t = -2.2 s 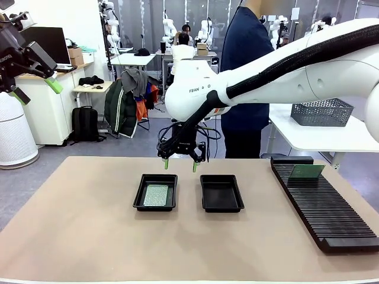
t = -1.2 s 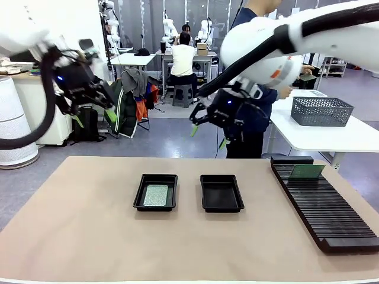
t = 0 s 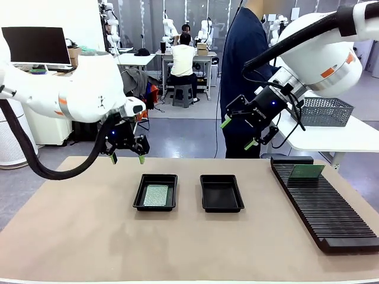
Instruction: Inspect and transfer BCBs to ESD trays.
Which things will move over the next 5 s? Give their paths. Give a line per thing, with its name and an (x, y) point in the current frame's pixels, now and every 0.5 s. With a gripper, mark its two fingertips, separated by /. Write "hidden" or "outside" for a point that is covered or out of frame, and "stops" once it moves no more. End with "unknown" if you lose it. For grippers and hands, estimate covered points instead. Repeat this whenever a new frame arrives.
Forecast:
robot's left gripper: (143, 163)/(118, 162) (144, 179)/(119, 176) (151, 187)/(128, 184) (152, 191)/(129, 188) (151, 191)/(128, 188) (149, 191)/(128, 189) (149, 193)/(130, 192) (146, 192)/(135, 192) (143, 192)/(138, 192) (142, 191)/(142, 191) (143, 191)/(142, 191)

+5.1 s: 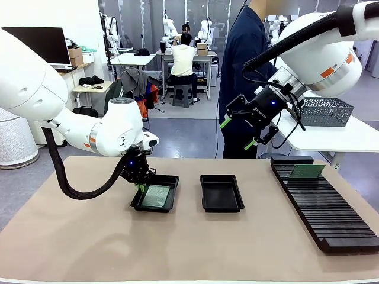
black plastic tray: (155, 193) (153, 191) (141, 184) (117, 180) (96, 184) (75, 188) (74, 191) stops
green circuit board: (156, 196) (153, 194) (144, 188) (122, 184) (102, 187) (82, 191) (81, 194) stops
robot's left gripper: (143, 191)/(142, 191) (142, 189)/(141, 189) (129, 181)/(128, 181) (101, 178)/(101, 178) (69, 181)/(69, 182) (63, 186)/(62, 186) (63, 190)/(62, 190) (68, 189)/(57, 193) (69, 180)/(50, 186) (70, 164)/(49, 168) (72, 159)/(49, 161)

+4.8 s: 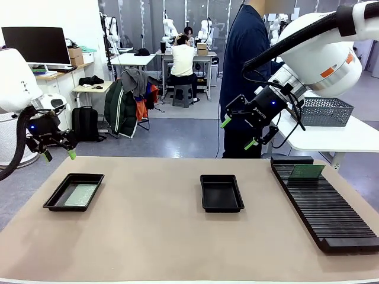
robot's right gripper: (243, 147)/(222, 127) (243, 147)/(222, 127) (243, 147)/(222, 127) (243, 147)/(222, 127) (289, 124)/(265, 106) (352, 81)/(330, 73) outside outside outside outside (371, 57)/outside

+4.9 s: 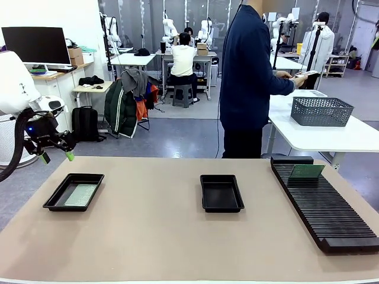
robot's right gripper: (378, 48)/outside (348, 100)/(367, 115) (324, 133)/(337, 150) (309, 152)/(319, 167) (307, 158)/(316, 172) (307, 157)/(316, 171) (308, 159)/(316, 172) (308, 162)/(314, 172) (310, 166)/(312, 171) (311, 169)/(311, 170) (312, 170)/(312, 170)

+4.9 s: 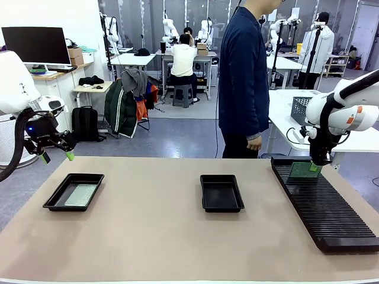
green circuit board: (306, 170) (307, 168) (309, 166) (321, 144) (346, 116) (355, 103) (358, 99) (358, 99) (326, 112) (273, 144) (235, 172)
robot's right gripper: (312, 170)/(312, 170) (312, 170)/(312, 170) (314, 166)/(314, 166) (327, 143)/(328, 144) (356, 113)/(356, 114) (366, 101)/(367, 101) (371, 97)/(371, 97) (369, 97)/(370, 98) (341, 109)/(341, 109) (274, 146)/(274, 145) (232, 177)/(232, 176)

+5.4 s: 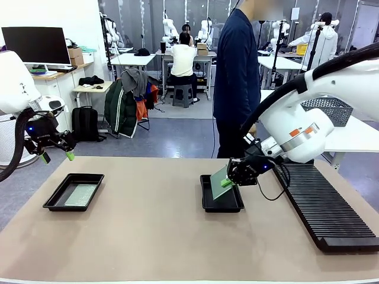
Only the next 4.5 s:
green circuit board: (222, 182) (218, 187) (217, 190) (217, 190) (218, 193) (218, 195) stops
robot's right gripper: (222, 185)/(222, 185) (218, 191)/(218, 190) (217, 193)/(217, 193) (218, 194)/(217, 193) (222, 195)/(216, 190) (232, 194)/(218, 186) (251, 186)/(229, 181) (258, 178)/(233, 175) stops

